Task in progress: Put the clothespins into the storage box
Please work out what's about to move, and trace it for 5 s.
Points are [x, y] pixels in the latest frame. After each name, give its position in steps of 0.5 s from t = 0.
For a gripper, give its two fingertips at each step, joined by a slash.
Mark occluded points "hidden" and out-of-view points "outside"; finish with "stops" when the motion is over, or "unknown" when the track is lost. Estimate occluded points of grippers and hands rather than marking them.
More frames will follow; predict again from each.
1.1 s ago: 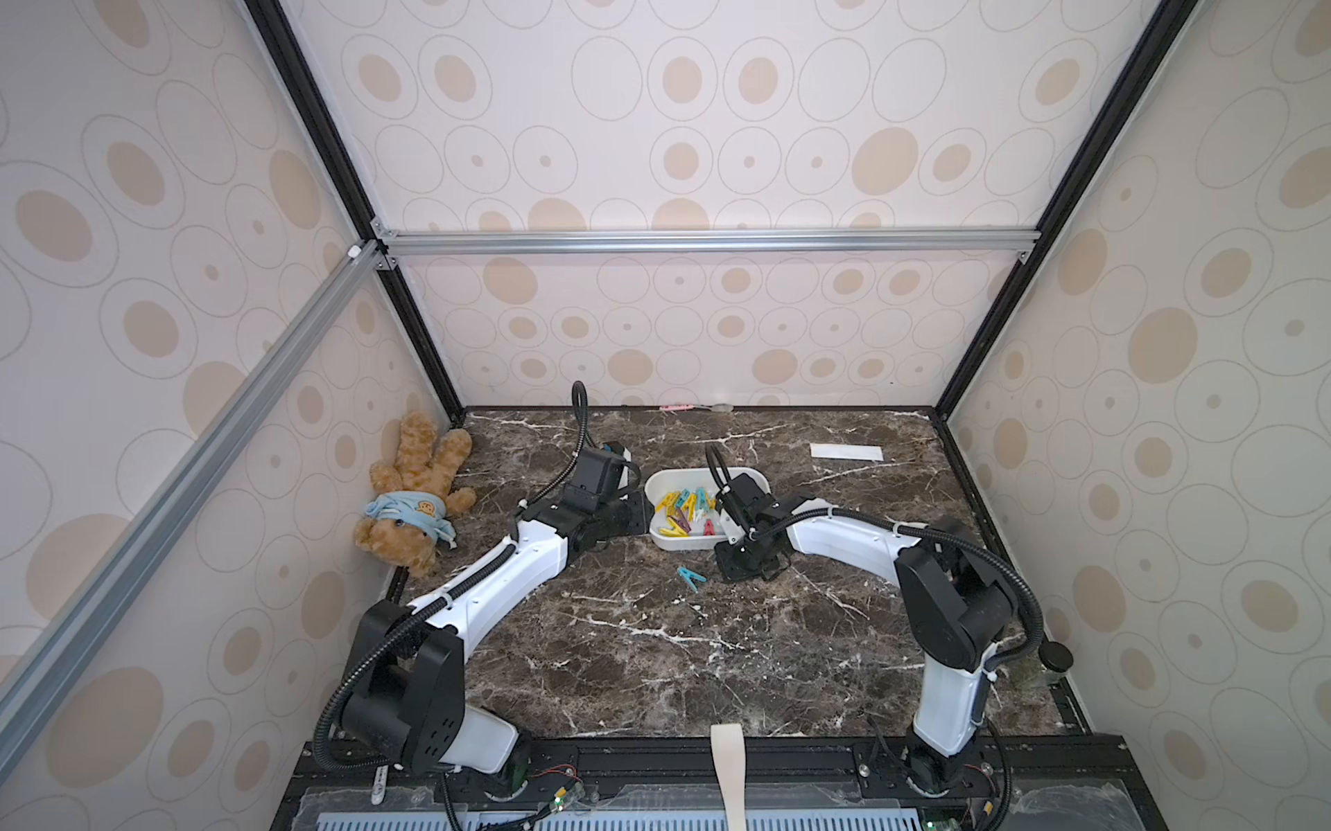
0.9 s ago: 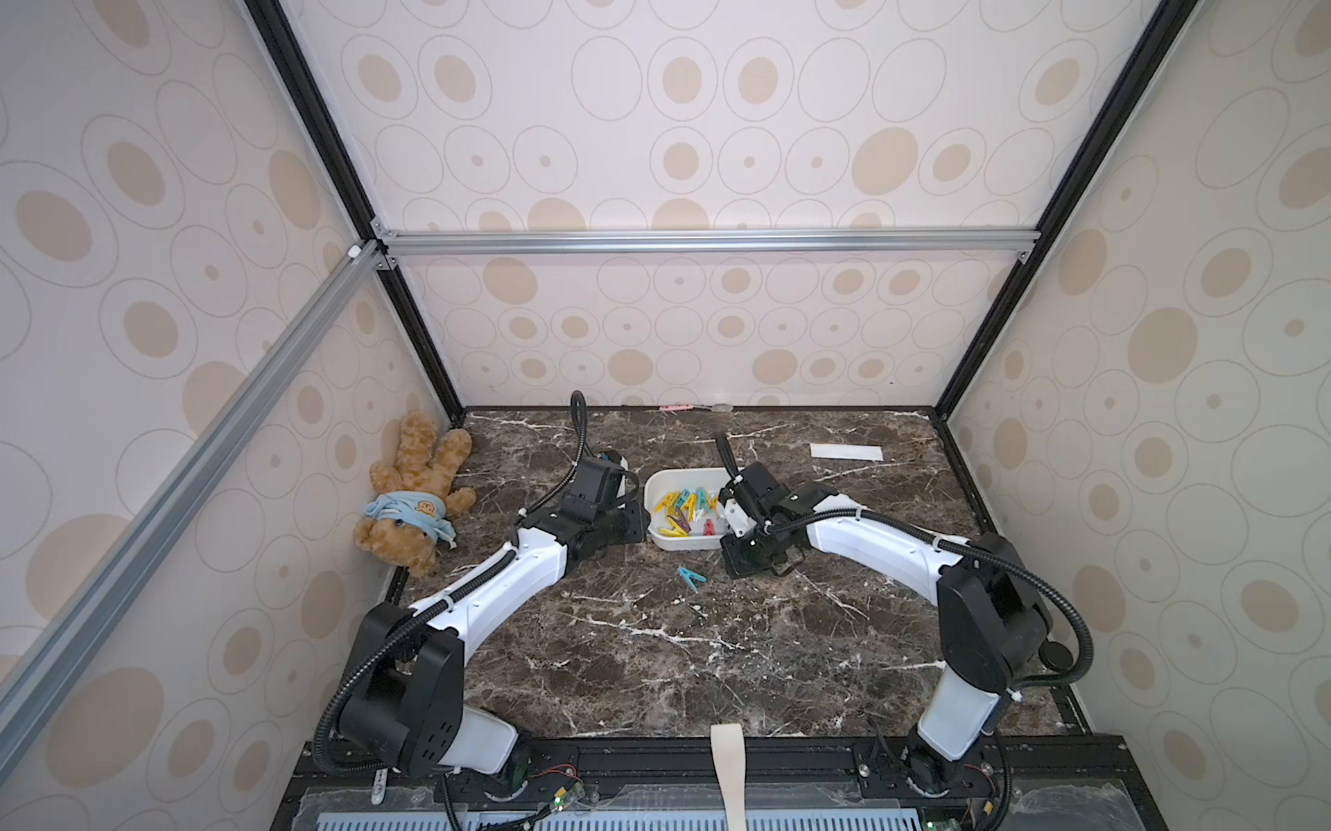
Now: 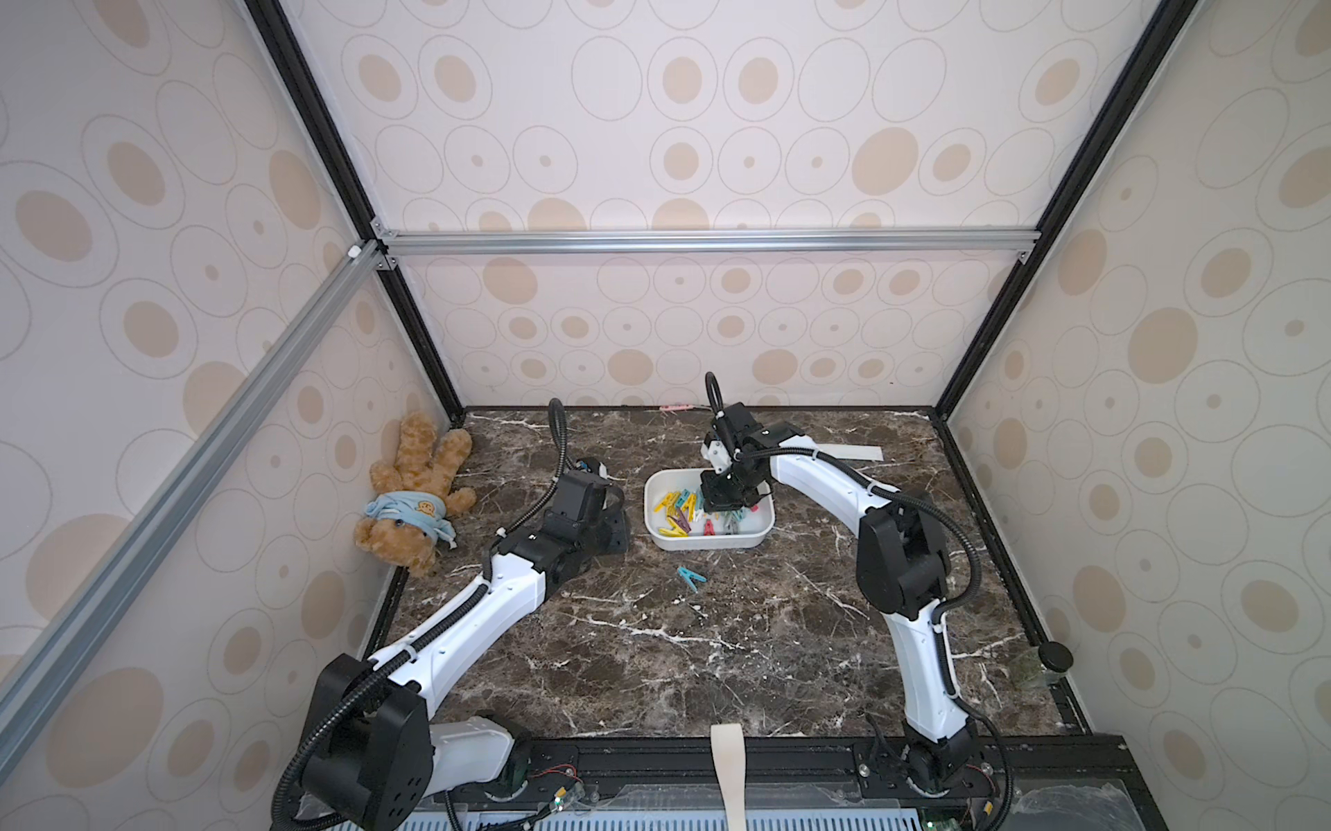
robot's left gripper: [608, 524]/[628, 522] [607, 529]/[632, 526] [632, 547]/[656, 546] [674, 590]/[699, 591] [680, 586]/[700, 585] [678, 590]/[696, 590] [681, 589]/[688, 589] [675, 595]/[676, 595] [669, 569]/[670, 569] [683, 501]/[684, 501] [713, 496]/[714, 496]
robot's right gripper: [706, 505]/[707, 505] [704, 502]/[711, 502] [711, 492]/[720, 491] [728, 534]/[738, 533] [728, 536]/[738, 534] [731, 537]/[741, 535] [732, 538]/[741, 536] [733, 539]/[742, 537] [740, 538]/[750, 536] [744, 515]/[754, 514] [737, 510]/[747, 509]

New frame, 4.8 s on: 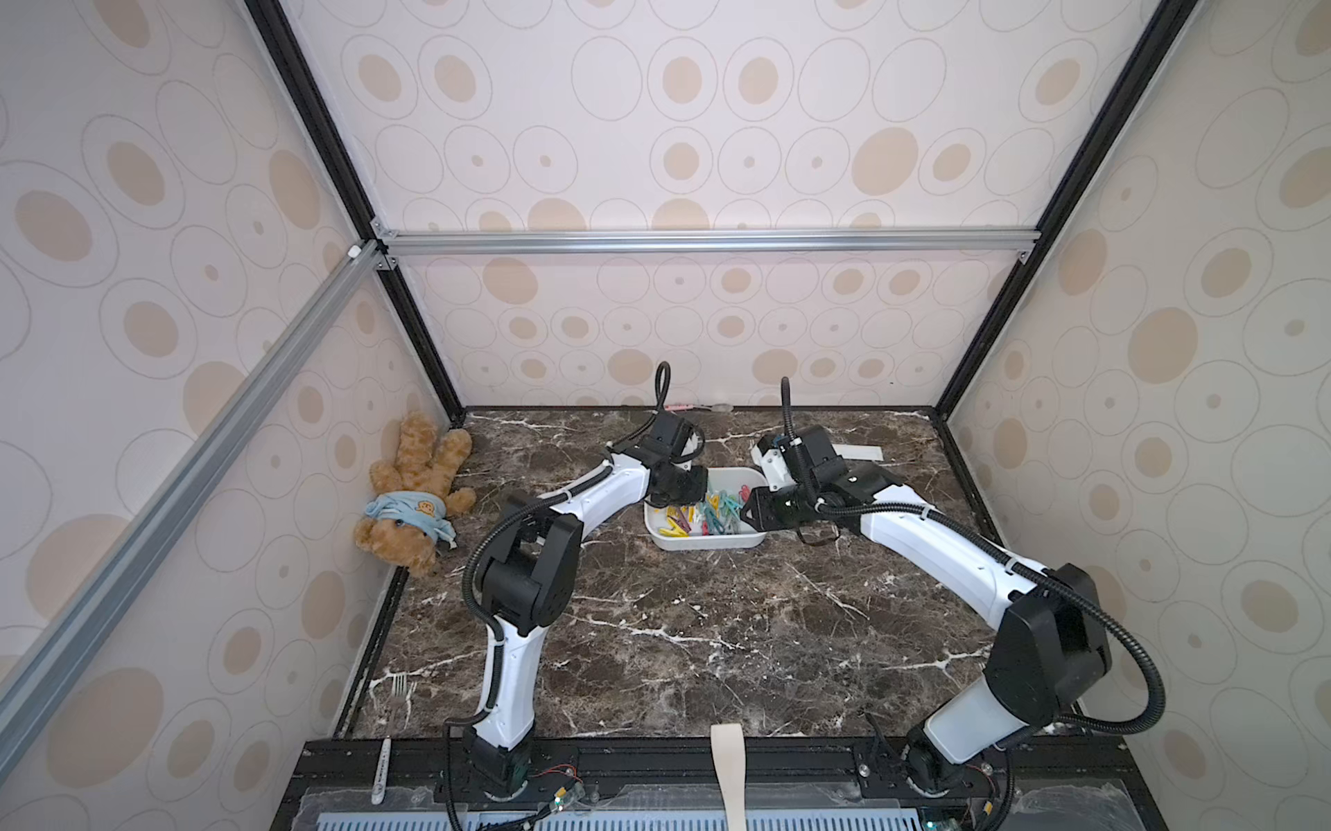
robot's left gripper: [703, 496]/[703, 496] [715, 494]/[717, 494] [704, 488]/[720, 488] [614, 434]/[664, 431] [497, 533]/[552, 528] [494, 530]/[547, 524] [492, 523]/[545, 516] stops
robot's right gripper: [740, 512]/[750, 511] [737, 515]/[748, 513] [743, 515]/[755, 513] [767, 487]/[818, 476] [863, 491]/[922, 490] [856, 521]/[909, 522] [856, 516]/[906, 517] [854, 517]/[904, 518] [854, 517]/[904, 517] [859, 504]/[910, 506] [849, 513]/[899, 511]

